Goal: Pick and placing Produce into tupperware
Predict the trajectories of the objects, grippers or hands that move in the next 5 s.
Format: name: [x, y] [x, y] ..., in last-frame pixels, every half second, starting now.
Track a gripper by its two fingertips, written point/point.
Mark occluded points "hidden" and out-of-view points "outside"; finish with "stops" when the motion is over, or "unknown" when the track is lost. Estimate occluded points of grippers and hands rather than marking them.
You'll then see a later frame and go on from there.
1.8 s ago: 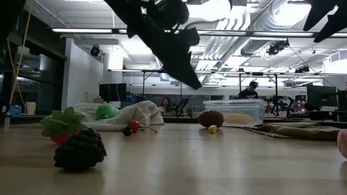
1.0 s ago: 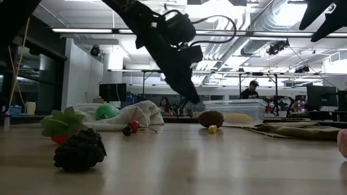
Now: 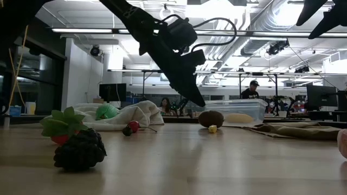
robot's right gripper: [299, 26]/[310, 38] [298, 26]/[310, 38] [298, 26]/[310, 38] [296, 26]/[308, 37] [295, 25]/[307, 37] [295, 25]/[307, 37] [296, 25]/[307, 37] [296, 26]/[307, 38] [296, 26]/[306, 37] [289, 24]/[299, 36] [285, 30]/[296, 40]

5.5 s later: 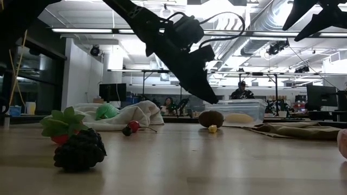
brown kiwi: [211, 119] [211, 119] [211, 119] [220, 120] [226, 120] [226, 120] [226, 120] [226, 120] [226, 120] [234, 120] [244, 120]
robot's left gripper: [211, 101]/[215, 102] [205, 105]/[212, 105] [201, 107]/[209, 108] [201, 116]/[210, 116] [209, 114]/[217, 115] [210, 109]/[219, 111] [218, 107]/[226, 106] [214, 108]/[222, 109] [211, 108]/[220, 110] [212, 115]/[222, 118] [223, 114]/[230, 112]
robot's right gripper: [284, 31]/[295, 41] [283, 29]/[293, 39] [282, 28]/[291, 38] [281, 28]/[291, 38] [281, 27]/[290, 37] [281, 27]/[290, 37] stops

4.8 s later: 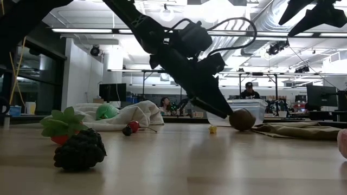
robot's left gripper: [223, 115]/[229, 113] [225, 104]/[233, 92] [207, 50]/[211, 29] [166, 20]/[166, 13] [136, 16]/[136, 15] [107, 24]/[107, 23] [107, 11]/[106, 10] [99, 14]/[98, 13] [98, 15]/[97, 14] [96, 18]/[95, 17] [95, 18]/[95, 17]
robot's right gripper: [280, 25]/[288, 36] [280, 25]/[288, 36] [289, 21]/[296, 33] [306, 50]/[313, 60] [290, 59]/[303, 78] [273, 52]/[292, 59] [231, 72]/[250, 77] [234, 88]/[264, 91] [235, 102]/[263, 102] [233, 113]/[262, 115] [232, 122]/[261, 126]

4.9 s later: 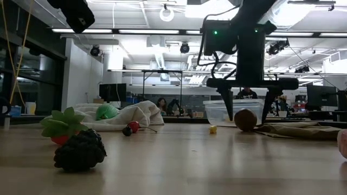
brown kiwi: [245, 120] [245, 120] [241, 120] [239, 120] [224, 103] [221, 69] [217, 46] [223, 26] [219, 5] [225, 7] [233, 15]
robot's left gripper: [95, 18]/[95, 17] [96, 19]/[96, 18] [96, 20]/[96, 19] [97, 20]/[96, 19] [98, 19]/[98, 18] [100, 17]/[99, 16] [102, 13]/[101, 12] [101, 12]/[101, 12] [102, 13]/[102, 12] stops
robot's right gripper: [232, 121]/[261, 124] [232, 122]/[260, 126] [231, 122]/[252, 125] [229, 122]/[249, 125] [213, 106]/[233, 110] [206, 74]/[225, 77] [209, 50]/[227, 53] [216, 32]/[233, 35] [208, 5]/[224, 12] [212, 8]/[225, 15] [228, 17]/[239, 23]

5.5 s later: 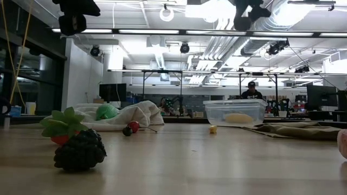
brown kiwi: [242, 23] [254, 50] [254, 75] [244, 92] [235, 103] [229, 110] [222, 116] stops
robot's left gripper: [102, 16]/[102, 15] [105, 21]/[105, 20] [107, 25]/[107, 24] [109, 31]/[109, 30] [109, 32]/[109, 31] [105, 33]/[106, 32] [95, 41]/[96, 40] [100, 60]/[101, 60] [104, 88]/[110, 85] [91, 93]/[114, 85] [105, 97]/[127, 89]
robot's right gripper: [235, 25]/[243, 30] [252, 54]/[258, 58] [247, 76]/[252, 81] [232, 96]/[238, 100] [226, 102]/[232, 105] [228, 102]/[235, 106] [209, 63]/[216, 72] [195, 24]/[200, 36] [201, 31]/[207, 42] [209, 38]/[213, 47] [211, 37]/[213, 46]

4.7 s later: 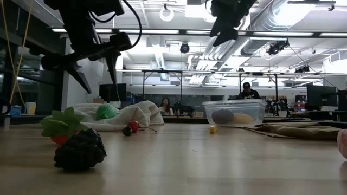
robot's left gripper: [94, 94]/[117, 86] [109, 96]/[130, 88] [102, 90]/[126, 82] [100, 79]/[123, 77] [100, 96]/[123, 98] [99, 106]/[121, 109] [97, 111]/[119, 115] [101, 112]/[117, 115] [98, 115]/[119, 118] stops

